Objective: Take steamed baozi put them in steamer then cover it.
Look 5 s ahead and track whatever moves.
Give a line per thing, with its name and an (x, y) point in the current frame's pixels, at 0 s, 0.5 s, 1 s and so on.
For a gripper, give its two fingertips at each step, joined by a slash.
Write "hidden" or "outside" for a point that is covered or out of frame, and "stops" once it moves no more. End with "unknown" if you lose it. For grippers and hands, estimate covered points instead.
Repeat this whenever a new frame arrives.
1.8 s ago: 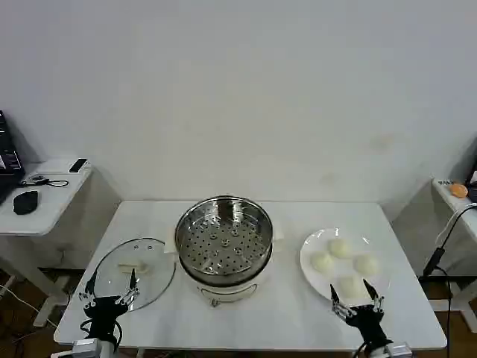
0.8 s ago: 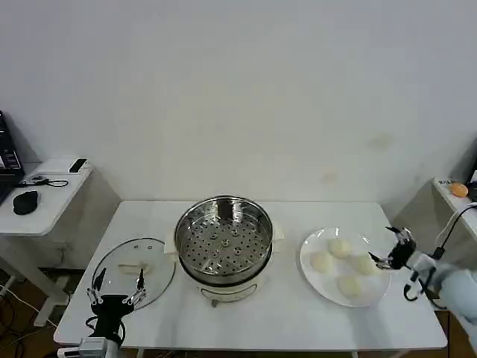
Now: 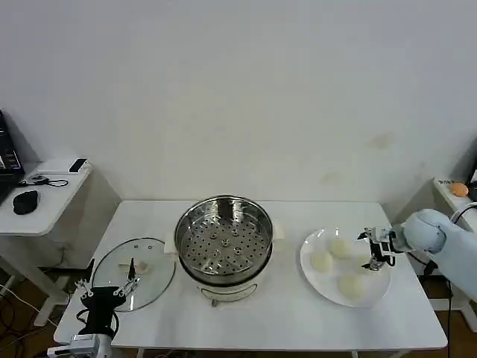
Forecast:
white baozi: (340, 248) (340, 248) (340, 248) (339, 248) (340, 245) (329, 210) (293, 191) (247, 199) (229, 208) (226, 213) (223, 218)
robot's left gripper: (97, 257)/(131, 256) (92, 256)/(127, 255) (93, 257)/(127, 256) (93, 258)/(127, 257) (93, 258)/(127, 257) (95, 255)/(129, 255) (89, 255)/(123, 254) (78, 256)/(113, 254) (73, 257)/(109, 255) stops
robot's right gripper: (358, 264)/(355, 241) (349, 259)/(345, 238) (341, 260)/(338, 239) (340, 259)/(337, 243) (343, 250)/(340, 234) (327, 211)/(324, 194) (277, 201)/(271, 183) (238, 216)/(227, 201) (234, 218)/(219, 207) (232, 224)/(216, 215) (233, 225)/(212, 214)

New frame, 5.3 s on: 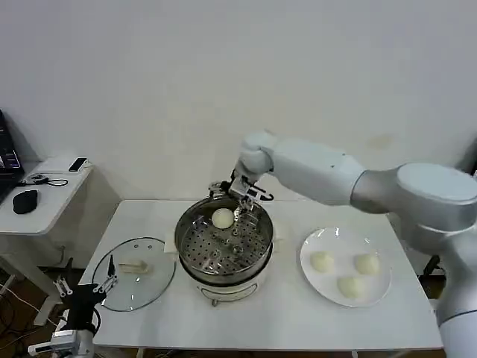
white baozi: (321, 262) (321, 262) (321, 262) (321, 262) (321, 262) (321, 262) (321, 260) (318, 236) (291, 204) (251, 199) (228, 216)
robot's left gripper: (76, 256)/(111, 253) (89, 251)/(123, 250) (97, 252)/(130, 252) (100, 253)/(133, 254) (97, 254)/(130, 255) (95, 254)/(128, 255) (95, 254)/(128, 254) (95, 251)/(128, 253) (93, 252)/(127, 253) (90, 250)/(123, 251) (87, 250)/(121, 250)
robot's right gripper: (237, 212)/(216, 199) (287, 209)/(270, 190) (326, 244)/(315, 221) (333, 268)/(325, 245) (327, 275)/(320, 253) (324, 275)/(318, 255) (325, 271)/(320, 255) (320, 242)/(316, 225) (282, 204)/(278, 186) (230, 221)/(227, 203) (203, 244)/(202, 226)

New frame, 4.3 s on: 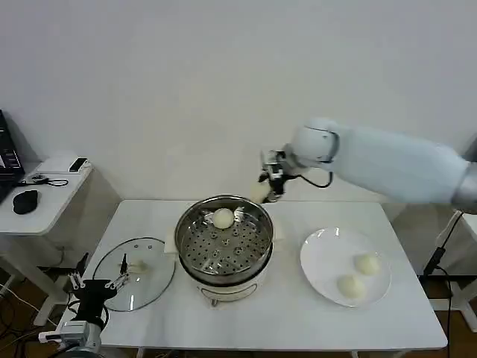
white baozi: (260, 192) (237, 210) (214, 227) (198, 240) stops
robot's left gripper: (91, 251)/(124, 251) (89, 250)/(123, 250) (88, 250)/(122, 250) (89, 250)/(123, 250) (96, 249)/(129, 250) (107, 252)/(139, 254) (113, 257)/(145, 259) (111, 261)/(143, 263) stops
robot's right gripper: (248, 209)/(244, 190) (211, 236)/(210, 218) (197, 250)/(198, 231) (197, 252)/(197, 228) (224, 237)/(222, 212) (293, 242)/(291, 217) (346, 273)/(342, 247) (358, 296)/(352, 271) (356, 302)/(350, 277) (352, 299)/(348, 280) (352, 294)/(349, 276)

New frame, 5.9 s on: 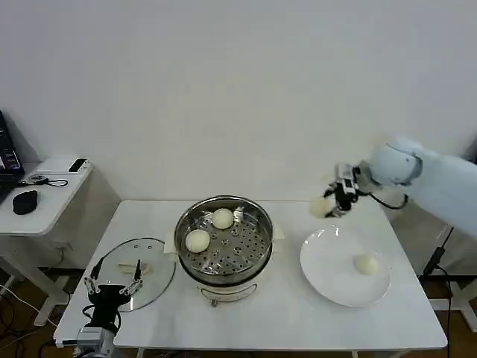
white baozi: (322, 207) (269, 216) (232, 232) (223, 252) (222, 260) stops
robot's left gripper: (107, 256)/(139, 258) (98, 258)/(131, 259) (95, 259)/(128, 260) (94, 259)/(127, 260) (94, 259)/(127, 260) (97, 257)/(129, 258) (107, 253)/(139, 256) (113, 253)/(144, 257) (109, 255)/(141, 259) (105, 255)/(137, 258) (103, 256)/(135, 259)
robot's right gripper: (313, 214)/(311, 196) (258, 220)/(250, 202) (235, 251)/(221, 236) (232, 267)/(214, 254) (233, 268)/(211, 253) (240, 244)/(221, 225) (302, 237)/(288, 214) (361, 270)/(350, 245) (380, 281)/(372, 257) (375, 281)/(368, 258) (366, 278)/(360, 256)

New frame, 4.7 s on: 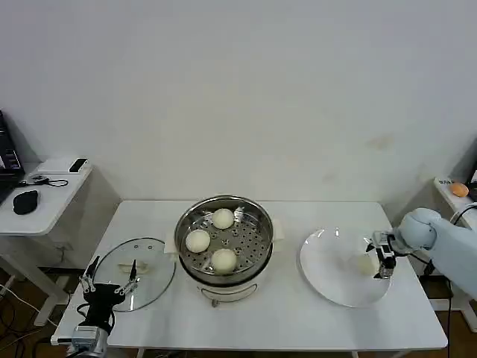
white baozi: (367, 264) (366, 263) (368, 256) (355, 234) (311, 213) (263, 204) (257, 215) (250, 227) (245, 236) stops
robot's right gripper: (370, 278)/(364, 256) (366, 276)/(362, 256) (367, 274)/(363, 254) (356, 248)/(352, 227) (305, 215)/(302, 193) (250, 219)/(249, 197) (241, 241)/(241, 219) (242, 250)/(242, 227) (243, 238)/(243, 214) (253, 224)/(258, 199) (265, 196)/(285, 175)

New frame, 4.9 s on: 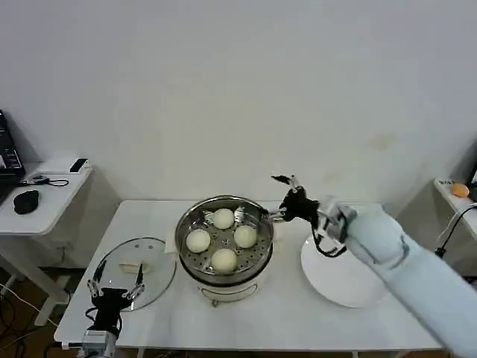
glass lid with cream handle: (134, 274) (134, 274) (134, 274) (134, 274) (134, 274) (134, 274) (134, 274) (134, 273) (128, 267) (106, 257) (92, 242)
robot's left gripper: (110, 259)/(141, 262) (111, 257)/(143, 261) (102, 249)/(131, 259) (115, 253)/(129, 269) (132, 255)/(136, 272) (135, 251)/(136, 268) (133, 245)/(133, 262) (136, 255)/(136, 255) (133, 251)/(133, 251) (111, 239)/(111, 239) (93, 220)/(93, 220)
robot's right gripper: (255, 200)/(272, 175) (330, 221)/(357, 211) (340, 255)/(369, 249) (348, 265)/(378, 261) (352, 270)/(382, 267) (350, 272)/(381, 269) (348, 274)/(378, 271) (345, 274)/(375, 271) (344, 275)/(374, 272) (341, 275)/(370, 271) (335, 278)/(364, 273)

